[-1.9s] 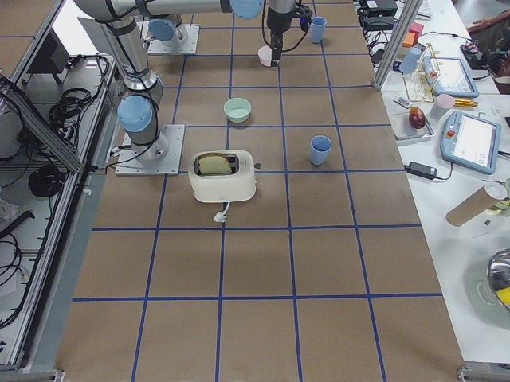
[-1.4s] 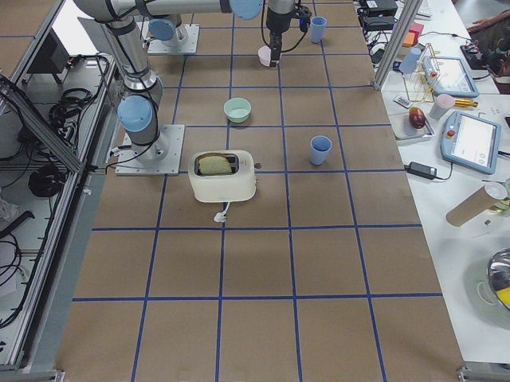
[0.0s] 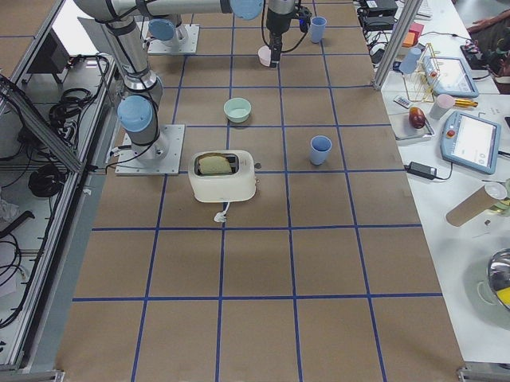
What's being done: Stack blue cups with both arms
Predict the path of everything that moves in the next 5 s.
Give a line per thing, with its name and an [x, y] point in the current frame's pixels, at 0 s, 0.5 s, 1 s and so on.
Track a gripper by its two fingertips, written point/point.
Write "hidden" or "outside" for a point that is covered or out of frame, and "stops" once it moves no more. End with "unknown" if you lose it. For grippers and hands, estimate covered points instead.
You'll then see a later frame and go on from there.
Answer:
blue cup: [318, 29] [318, 29] [318, 29] [318, 29] [318, 29] [318, 29] [317, 29] [317, 29] [318, 29] [317, 41] [312, 53]
robot's left gripper: outside outside outside outside [319, 5]/[321, 15] [323, 20]/[324, 30] [320, 23]/[321, 33] [320, 27]/[320, 33] [321, 28]/[321, 29] [323, 38]/[323, 38] [310, 63]/[310, 64]
robot's right gripper: [272, 51]/[273, 67] [273, 50]/[273, 66] [273, 50]/[273, 67] [273, 50]/[273, 67] [273, 53]/[274, 70] [291, 71]/[294, 89] [320, 111]/[327, 129] [331, 134]/[338, 153] [327, 143]/[333, 161] [322, 149]/[326, 161] [317, 154]/[317, 155]

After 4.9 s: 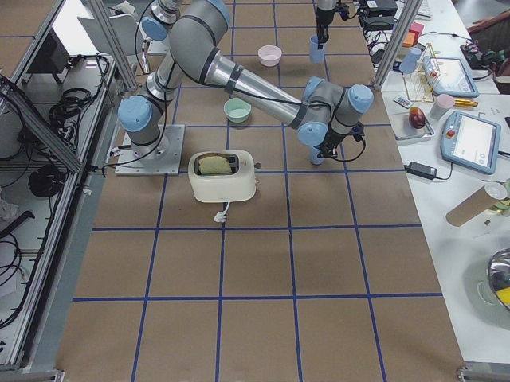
blue cup: [318, 150] [318, 141] [318, 131] [316, 118] [311, 102] [298, 81] [285, 60] [281, 53] [282, 55] [283, 57] [283, 60]
blue cup: [316, 49] [301, 61] [287, 73] [283, 75] stops
robot's left gripper: [316, 55]/[317, 55] [296, 75]/[296, 75] [289, 75]/[289, 75] [287, 74]/[288, 77] [289, 41]/[293, 54] [287, 1]/[289, 11] outside outside outside stops
robot's right gripper: [317, 154]/[318, 156] [320, 147]/[320, 148] [322, 138]/[322, 139] [321, 123]/[322, 124] [316, 104]/[317, 105] [304, 79]/[304, 79] [286, 61]/[286, 62] [282, 56]/[282, 57] [283, 59]/[283, 60] stops

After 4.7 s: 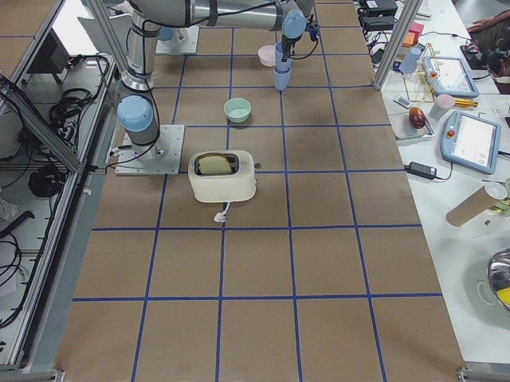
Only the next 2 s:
blue cup: [283, 57] [283, 62] [283, 67] stops
robot's right gripper: [284, 61]/[284, 61] [284, 58]/[285, 65] [293, 52]/[294, 67] [295, 54]/[298, 69] [280, 56]/[283, 72]

